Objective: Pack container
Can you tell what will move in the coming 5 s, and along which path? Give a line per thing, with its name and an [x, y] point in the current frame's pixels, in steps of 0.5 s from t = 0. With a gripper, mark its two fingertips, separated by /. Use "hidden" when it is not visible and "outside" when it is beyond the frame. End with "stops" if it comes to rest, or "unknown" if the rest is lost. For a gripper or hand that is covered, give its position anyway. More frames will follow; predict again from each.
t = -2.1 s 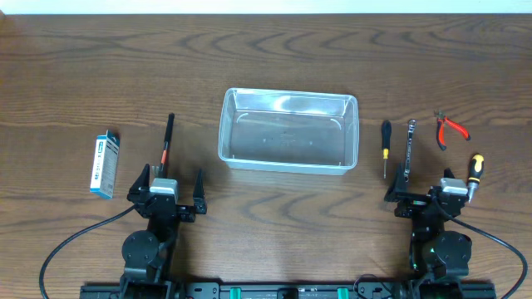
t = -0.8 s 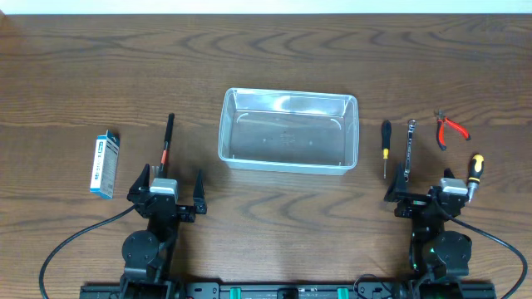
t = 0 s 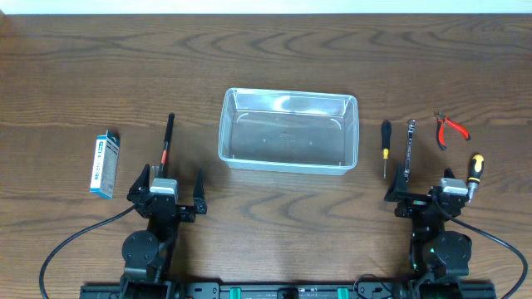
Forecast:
robot's left gripper: [153, 167]/[198, 172] [154, 168]/[198, 171] [143, 179]/[189, 177] [146, 182]/[191, 180] stops
robot's right gripper: [401, 164]/[446, 170] [394, 167]/[439, 171] [398, 175]/[446, 179] [394, 156]/[442, 162] [391, 131]/[433, 138] [380, 135]/[418, 137] [368, 134]/[404, 132] [366, 138]/[402, 135] [366, 139]/[402, 138] [372, 144]/[397, 146] [378, 145]/[390, 146]

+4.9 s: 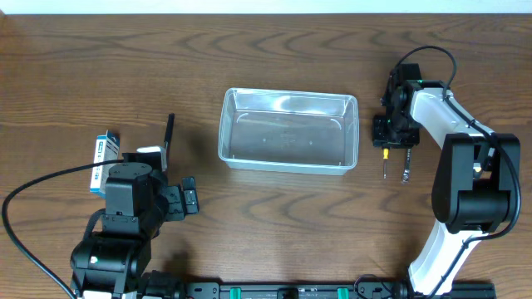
thin black and yellow screwdriver: [386, 147] [385, 147] [384, 144] [378, 90] hidden [292, 154] stops
robot's right gripper: [377, 145]/[392, 146] [381, 145]/[387, 146] [381, 141]/[386, 141] [373, 85]/[377, 83] [288, 139]/[288, 135] [288, 158]/[288, 151] [290, 142]/[299, 119] [428, 77]/[481, 81] [446, 135]/[500, 150] [411, 144]/[451, 155] [394, 150]/[430, 159]

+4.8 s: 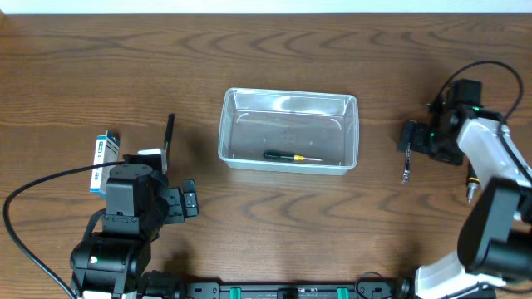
silver wrench: [409, 151] [409, 151] [409, 151] [411, 153] [412, 159] [368, 123] [321, 126] [301, 145] [299, 149] stops
robot's right gripper: [399, 146]/[436, 155] [396, 150]/[431, 157] [405, 150]/[422, 154] [411, 153]/[413, 154] [411, 158]/[413, 158] [391, 88]/[393, 88] [301, 127]/[302, 126] [299, 151]/[300, 143] [309, 125]/[327, 91] [449, 95]/[499, 99] [432, 129]/[471, 136]

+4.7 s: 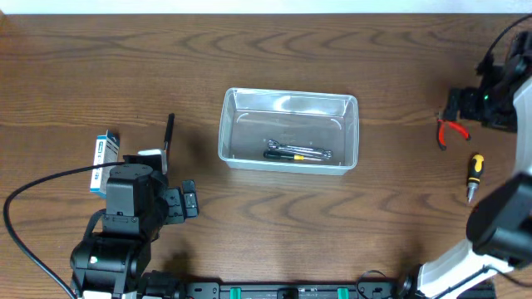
red-handled pliers: [449, 130] [449, 130] [449, 130] [449, 130] [449, 130] [436, 130] [359, 80] [301, 113] [292, 135] stops
robot's right gripper: [445, 117]/[489, 125] [428, 131]/[465, 138] [421, 134]/[457, 139] [430, 137]/[451, 139] [437, 138]/[443, 138] [422, 138]/[424, 138] [357, 72]/[358, 70] [295, 131]/[296, 130] [298, 149]/[302, 140] [314, 105]/[340, 76] [466, 81]/[521, 87]

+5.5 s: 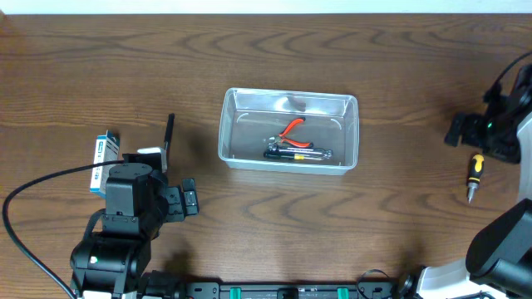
stubby yellow and black screwdriver: [475, 176] [475, 176] [475, 176] [475, 176] [474, 175] [471, 171] [404, 123] [339, 103] [306, 126] [306, 134] [306, 133]
robot's left gripper: [146, 185]/[191, 182] [146, 185]/[191, 183] [146, 185]/[191, 183] [146, 185]/[191, 183] [146, 185]/[191, 183] [146, 185]/[191, 183] [146, 185]/[191, 183] [146, 185]/[191, 183] [146, 185]/[191, 183] [146, 185]/[191, 183] [137, 154]/[184, 157]
robot's right gripper: [448, 141]/[490, 154] [468, 160]/[508, 179] [456, 172]/[493, 191] [466, 174]/[484, 183] [470, 176]/[479, 180] [465, 171]/[473, 174] [418, 120]/[426, 120] [313, 108]/[316, 100] [307, 140]/[308, 134] [304, 154]/[312, 122] [334, 66]/[369, 33]

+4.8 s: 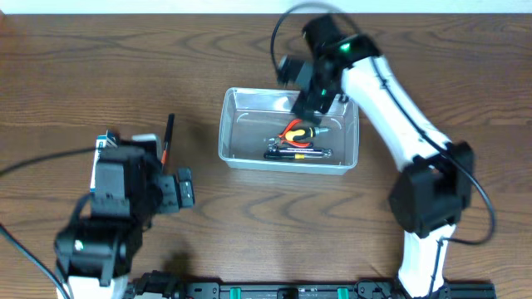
small black-handled hammer: [165, 149] [165, 149] [165, 149] [165, 149] [165, 149] [165, 149] [165, 149] [166, 149] [167, 151] [205, 118] [273, 106]
robot's left gripper: [139, 176]/[187, 174] [136, 156]/[177, 162] [141, 161]/[178, 170] [145, 169]/[181, 177] [147, 171]/[183, 179] [151, 173]/[180, 180] [157, 174]/[173, 178] [162, 176]/[169, 177] [165, 176]/[166, 176] [174, 141]/[174, 141] [258, 133]/[258, 134]
robot's right gripper: [301, 113]/[319, 79] [398, 59]/[444, 41] [413, 59]/[461, 45] [430, 57]/[480, 47] [437, 57]/[487, 49] [435, 57]/[485, 49] [435, 57]/[485, 49] [441, 57]/[492, 50] [450, 58]/[501, 52] [493, 60]/outside [503, 60]/outside

